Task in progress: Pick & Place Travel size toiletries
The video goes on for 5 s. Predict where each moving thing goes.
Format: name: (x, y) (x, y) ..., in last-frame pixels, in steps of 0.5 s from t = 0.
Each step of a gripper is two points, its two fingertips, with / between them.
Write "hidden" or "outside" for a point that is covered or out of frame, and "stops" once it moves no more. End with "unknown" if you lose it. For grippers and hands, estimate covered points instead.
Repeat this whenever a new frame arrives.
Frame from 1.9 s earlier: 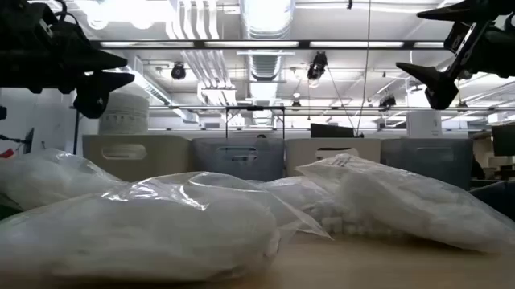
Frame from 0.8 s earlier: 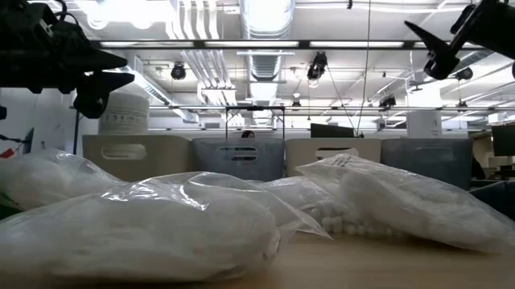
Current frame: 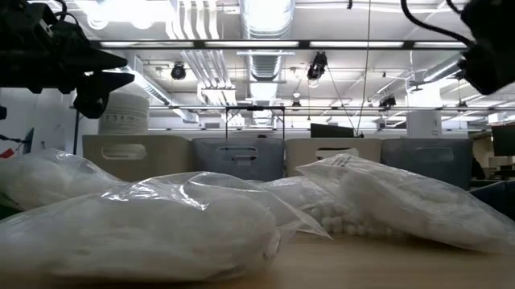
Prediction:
small black clip-like item: hidden hidden hidden hidden hidden hidden (492, 185) (485, 164) (448, 81) (420, 46) (408, 79)
robot's right gripper: (513, 90)/outside (513, 182)/outside (498, 209)/outside (487, 210)/outside (510, 209)/outside outside outside outside (459, 63)/(461, 65) (441, 51)/(444, 53) (401, 83)/(403, 84)

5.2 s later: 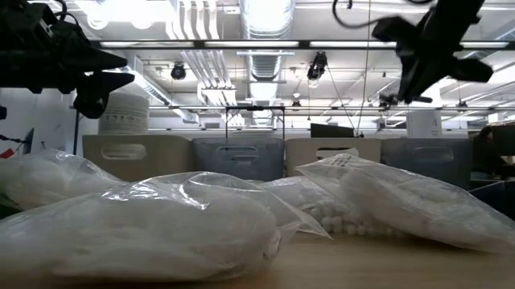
small black clip-like item: (405, 100) (411, 138) hidden hidden hidden hidden hidden hidden hidden hidden hidden
robot's right gripper: (401, 105)/(403, 106) (396, 143)/(398, 144) (406, 166)/(411, 168) (390, 163)/(407, 167) (397, 115)/(421, 123) (486, 94)/outside outside outside outside outside outside

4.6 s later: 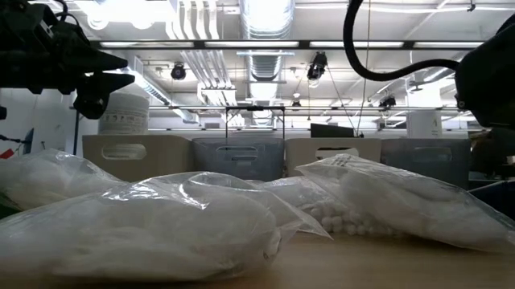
black toiletry tube: (499, 201) (494, 198) (482, 196) (470, 194) (462, 193) stops
robot's right gripper: outside outside (470, 76)/(474, 78) (407, 92)/(410, 93) (387, 143)/(390, 144) (381, 174)/(384, 175) (381, 177)/(385, 178) (369, 159)/(388, 166) (400, 117)/(415, 134) (451, 84)/(459, 111) outside/(492, 95)

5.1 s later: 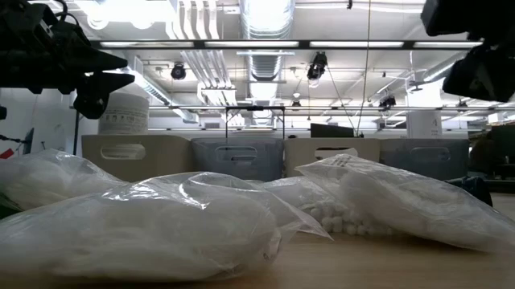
robot's left gripper: (132, 87)/(125, 74) (133, 84)/(126, 70) (135, 78)/(132, 58) (137, 82)/(136, 64) (137, 80)/(136, 61) (136, 99)/(138, 79) (141, 71)/(140, 50) (154, 67)/(152, 46) (153, 76)/(153, 53) (155, 79)/(156, 57) (156, 80)/(157, 58)
robot's right gripper: outside/(509, 99) outside/(501, 89) (425, 58)/(428, 89) (416, 56)/(435, 88) (436, 46)/(445, 79) outside outside outside outside outside outside

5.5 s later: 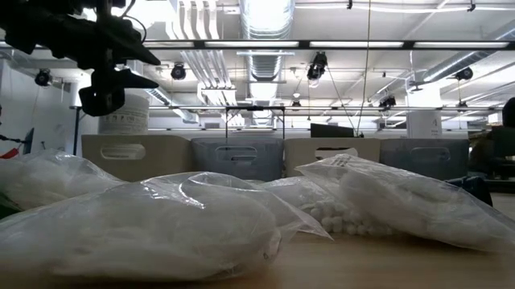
dark green travel tube: hidden hidden (444, 4) (418, 13) (383, 29) (358, 57) (342, 89) (340, 91) (340, 92) (335, 114) (327, 140)
robot's right gripper: outside outside (444, 24)/(444, 35) (387, 20)/(392, 29) (362, 25)/(368, 35) (339, 59)/(345, 66) (326, 92)/(332, 97) (325, 94)/(332, 99) (326, 94)/(333, 99) (332, 111)/(339, 116) (320, 139)/(328, 144)

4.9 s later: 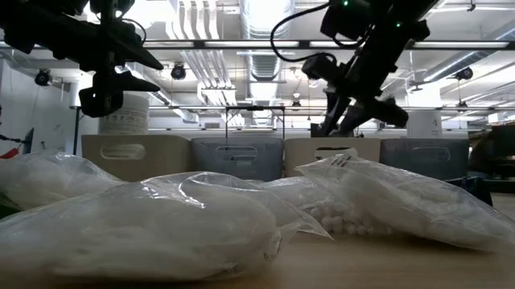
black toiletry tube: (462, 193) (462, 193) (462, 193) (462, 193) (461, 194) (460, 194) (459, 194) (461, 194) (428, 153) (356, 88) (332, 83)
robot's left gripper: (159, 85)/(162, 64) (159, 84)/(163, 63) (158, 84)/(164, 63) (162, 88)/(168, 69) (160, 90)/(167, 70) (161, 94)/(168, 74) (161, 96)/(168, 77) (161, 97)/(168, 77) (161, 97)/(168, 77) (162, 96)/(169, 76) (162, 88)/(168, 67)
robot's right gripper: (324, 137)/(331, 140) (305, 145)/(323, 155) (334, 105)/(357, 120) (425, 107)/(446, 128) (466, 185)/(481, 193) (443, 187)/(462, 194) (427, 195)/(453, 199) (430, 211)/(443, 211) (418, 182)/(423, 184) (350, 74)/(358, 81) (316, 118)/(325, 122)

